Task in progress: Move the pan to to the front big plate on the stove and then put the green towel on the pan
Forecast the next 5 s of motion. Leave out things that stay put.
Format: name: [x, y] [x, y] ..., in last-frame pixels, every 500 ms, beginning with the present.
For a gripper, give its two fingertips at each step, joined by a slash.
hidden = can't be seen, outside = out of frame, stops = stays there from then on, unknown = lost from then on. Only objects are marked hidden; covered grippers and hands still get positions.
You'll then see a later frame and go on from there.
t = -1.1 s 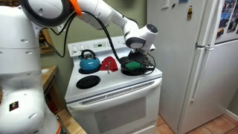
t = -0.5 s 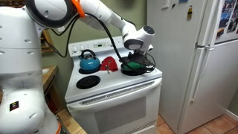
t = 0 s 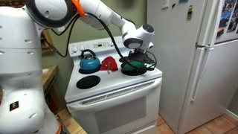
gripper: [141, 63]/[131, 61] [146, 60]/[136, 60] [150, 63]/[140, 64] [150, 66]/[140, 66] [149, 66]/[139, 65] [149, 66]/[139, 65] [147, 67]/[137, 65] [144, 67]/[134, 65] [143, 67]/[133, 64] [141, 67]/[132, 64] [141, 67]/[131, 64]

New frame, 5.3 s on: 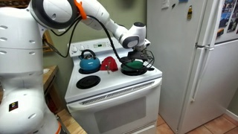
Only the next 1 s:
gripper: [143, 64]/[133, 62] [142, 56]/[132, 56] [143, 48]/[132, 49]

